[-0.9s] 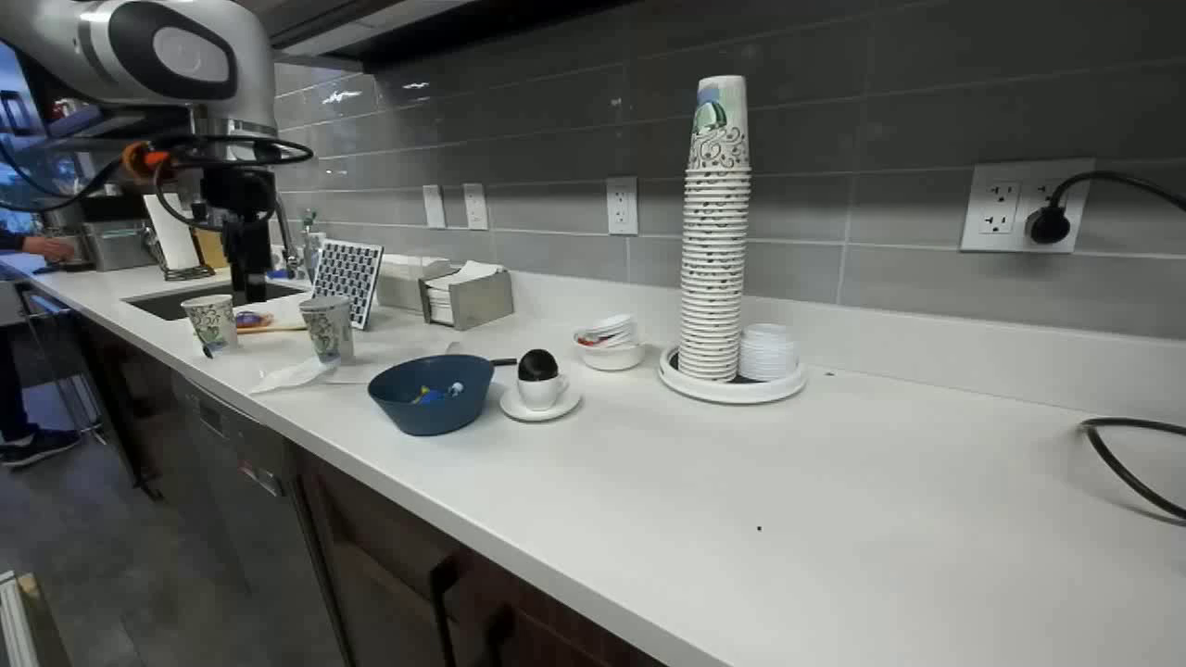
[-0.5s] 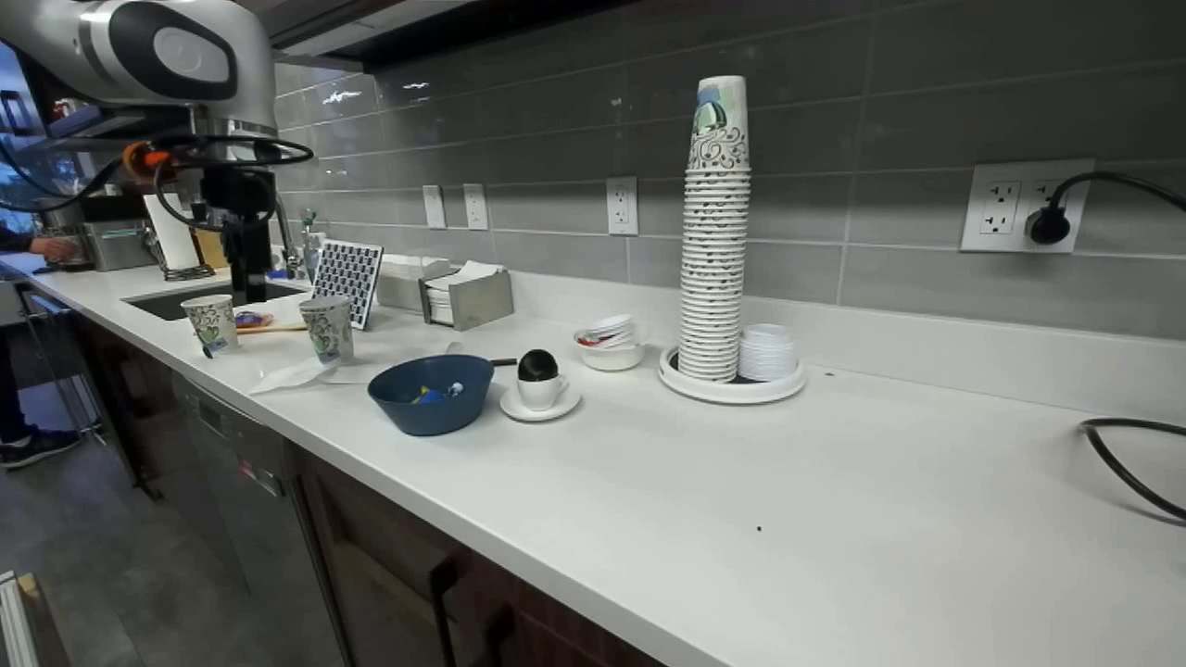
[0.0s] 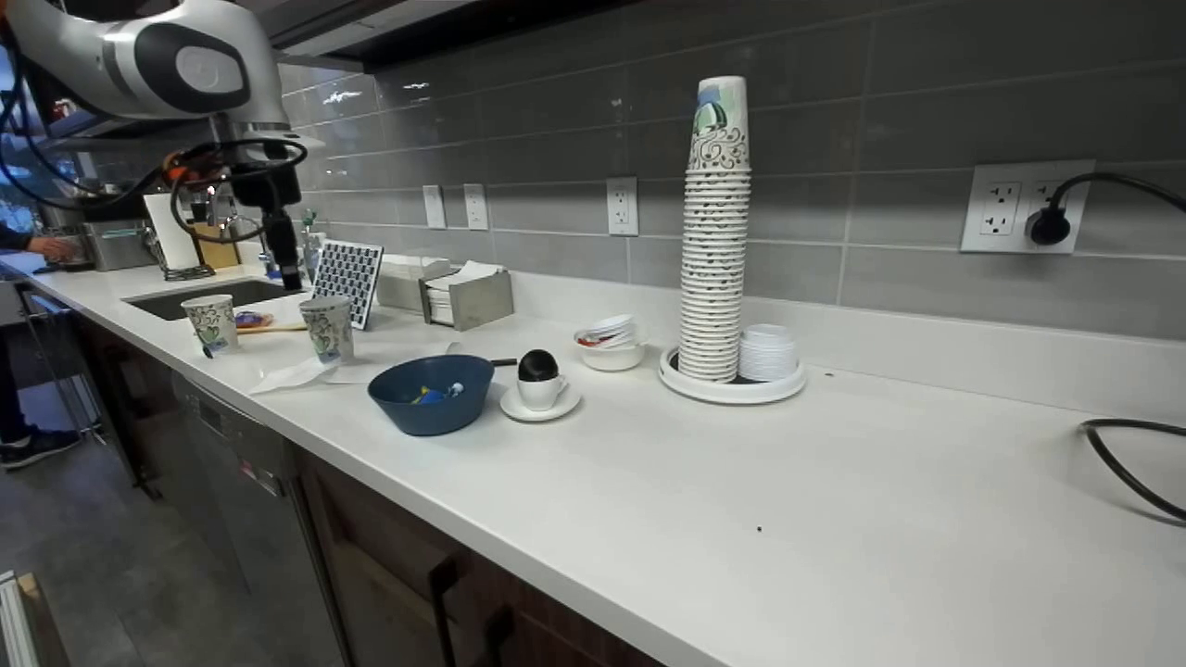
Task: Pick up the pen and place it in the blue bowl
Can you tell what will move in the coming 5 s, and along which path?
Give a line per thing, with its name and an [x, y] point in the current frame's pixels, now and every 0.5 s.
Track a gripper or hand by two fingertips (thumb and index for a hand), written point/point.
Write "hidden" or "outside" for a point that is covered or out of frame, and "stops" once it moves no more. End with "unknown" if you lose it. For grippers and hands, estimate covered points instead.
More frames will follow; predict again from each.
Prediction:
black and grey pen: [482, 363] [482, 363] [482, 363] [482, 363] [482, 363] [482, 363] [483, 360] [485, 356] [486, 343] [462, 331] [437, 343]
human hand: [63, 246]/[69, 256] outside outside outside outside outside outside outside outside [80, 195]/[89, 193] [80, 195]/[89, 193]
gripper: [295, 288]/[292, 275] [362, 291]/[367, 276] [400, 306]/[410, 289] [437, 338]/[444, 322] [444, 339]/[449, 319] [460, 366]/[465, 346] [472, 365]/[473, 358] [478, 366]/[478, 363] [480, 346]/[480, 344] [455, 333]/[455, 330] [428, 346]/[429, 342]

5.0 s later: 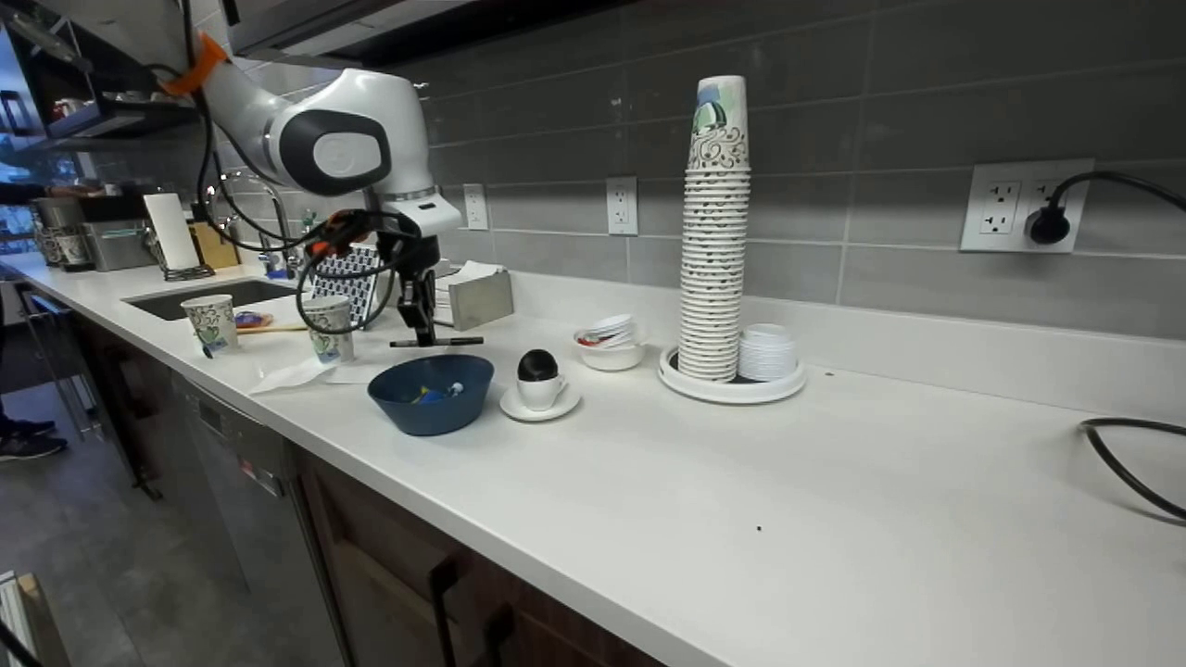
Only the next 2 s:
black and grey pen: [437, 343] [461, 350] [453, 363] [439, 377] [424, 391]
gripper: [428, 346]/[429, 342] [446, 355]/[448, 351] [455, 373]/[457, 370] [445, 385]/[455, 376] [432, 360]/[445, 339]

